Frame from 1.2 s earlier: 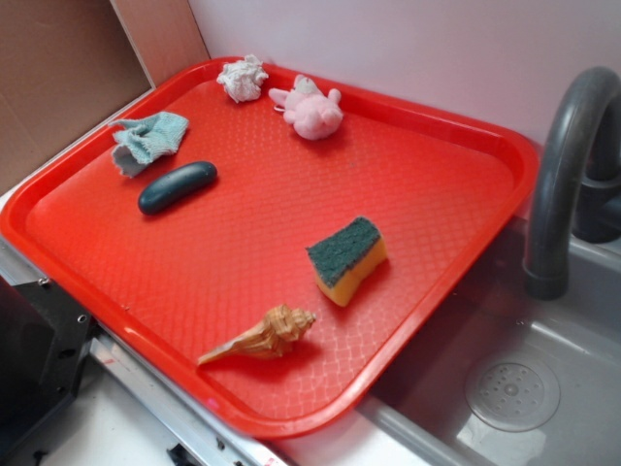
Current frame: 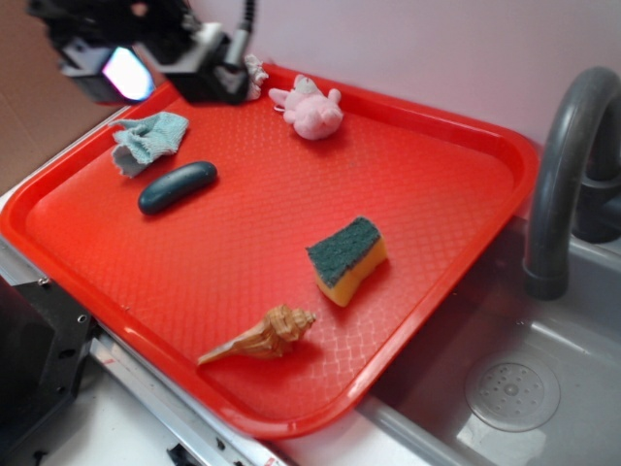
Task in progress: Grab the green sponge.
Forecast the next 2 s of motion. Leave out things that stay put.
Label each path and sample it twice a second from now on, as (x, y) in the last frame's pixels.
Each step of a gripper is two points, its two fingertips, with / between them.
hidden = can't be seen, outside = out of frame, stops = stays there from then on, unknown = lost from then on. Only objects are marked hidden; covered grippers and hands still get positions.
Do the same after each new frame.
green and yellow sponge: (347, 260) (347, 260) (347, 267) (340, 272) (288, 204)
robot's right gripper: (129, 110)/(203, 111) (265, 192)/(332, 204) (311, 260)/(378, 292) (316, 279)/(381, 315) (296, 232)/(342, 252)

